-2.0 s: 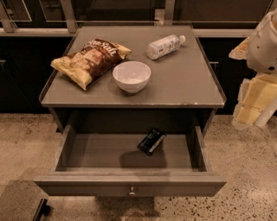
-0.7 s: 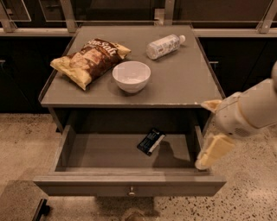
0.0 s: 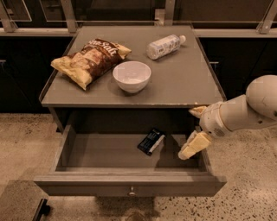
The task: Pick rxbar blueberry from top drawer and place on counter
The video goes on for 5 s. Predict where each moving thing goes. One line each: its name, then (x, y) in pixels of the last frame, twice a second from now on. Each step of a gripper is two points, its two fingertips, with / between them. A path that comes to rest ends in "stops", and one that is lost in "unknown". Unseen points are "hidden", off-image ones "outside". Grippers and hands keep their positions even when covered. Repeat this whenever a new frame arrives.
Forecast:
robot gripper with yellow fingers: (181, 156)/(190, 111) (179, 161)/(193, 115) (171, 163)/(189, 120) (158, 161)/(175, 120) (155, 160)/(173, 121) (155, 159)/(175, 122) (153, 159)/(174, 124) (148, 159)/(168, 125) (142, 158)/(162, 123) (143, 159)/(163, 125) (143, 159)/(163, 126)

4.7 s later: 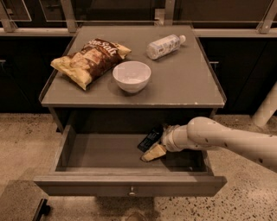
dark blue RXBAR blueberry bar: (151, 140) (151, 141) (151, 141) (149, 142) (148, 142) (148, 142) (146, 141) (147, 138) (155, 138) (160, 141) (156, 132)
robot gripper with yellow fingers: (143, 159)/(164, 125) (143, 159)/(163, 126) (143, 158)/(161, 128) (144, 153)/(156, 131) (144, 151)/(155, 132) (144, 150)/(155, 132) (142, 150)/(153, 131) (142, 147)/(155, 129) (148, 147)/(163, 129) (154, 151)/(169, 131) (150, 142)/(165, 122)

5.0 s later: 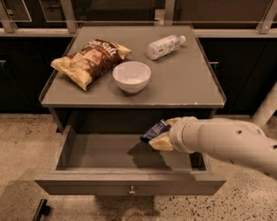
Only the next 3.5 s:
dark blue RXBAR blueberry bar: (156, 132) (156, 115) (158, 103) (162, 92) (166, 81) (171, 84) (176, 87) (179, 89)
robot gripper with yellow fingers: (150, 142)/(165, 122) (149, 128)/(164, 105) (152, 114)/(166, 93) (157, 102)/(171, 82) (162, 89)/(176, 72) (166, 92)/(180, 76) (170, 95)/(185, 79) (173, 97)/(188, 82)

